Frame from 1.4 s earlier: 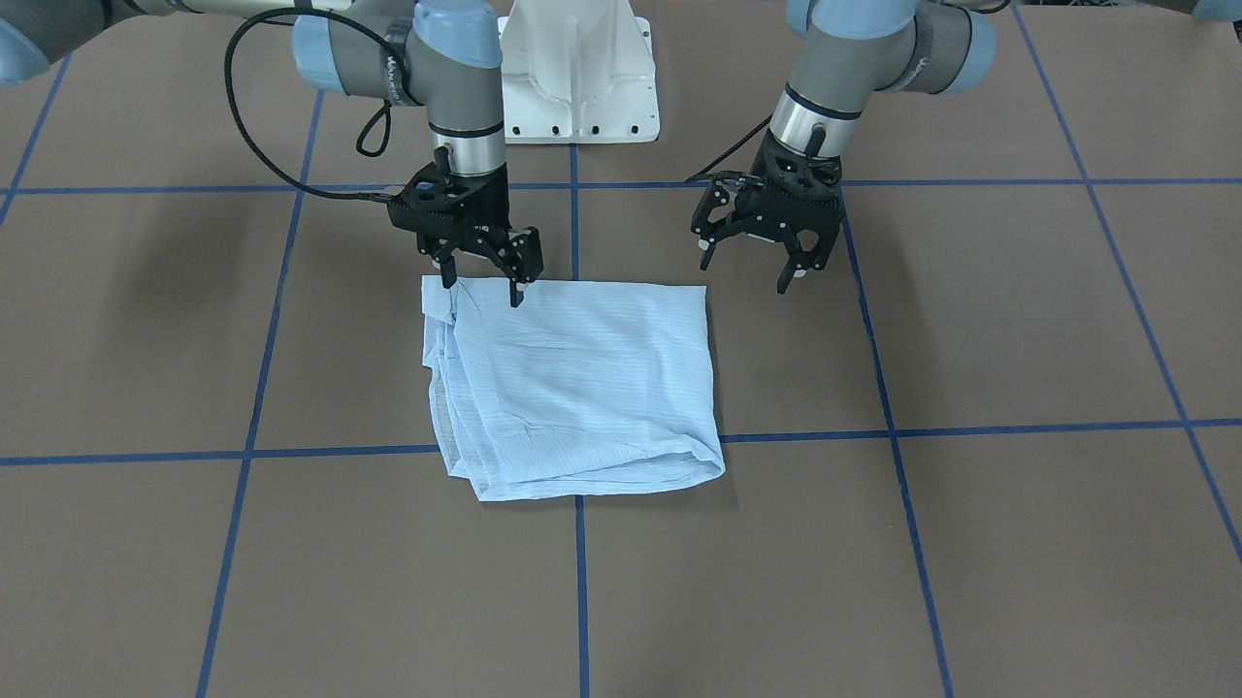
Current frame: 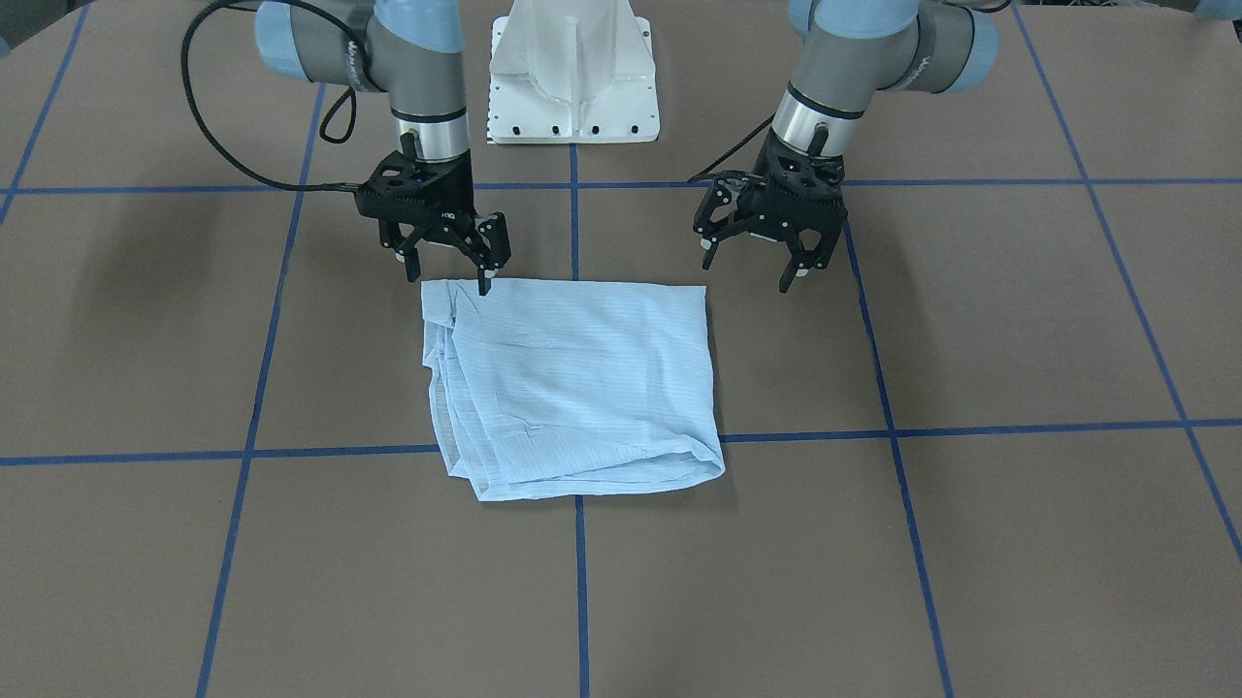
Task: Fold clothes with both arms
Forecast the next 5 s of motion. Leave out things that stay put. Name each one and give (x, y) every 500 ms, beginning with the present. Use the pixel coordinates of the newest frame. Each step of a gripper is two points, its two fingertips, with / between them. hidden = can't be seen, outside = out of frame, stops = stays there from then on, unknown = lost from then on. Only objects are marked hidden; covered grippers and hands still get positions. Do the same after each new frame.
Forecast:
robot's left gripper: (778, 290)/(708, 268) (842, 292)/(767, 267) (1119, 298)/(1028, 265) outside/(1218, 248) outside outside outside stops
robot's right gripper: (483, 295)/(418, 283) (352, 302)/(268, 293) (10, 295)/outside outside outside outside outside stops

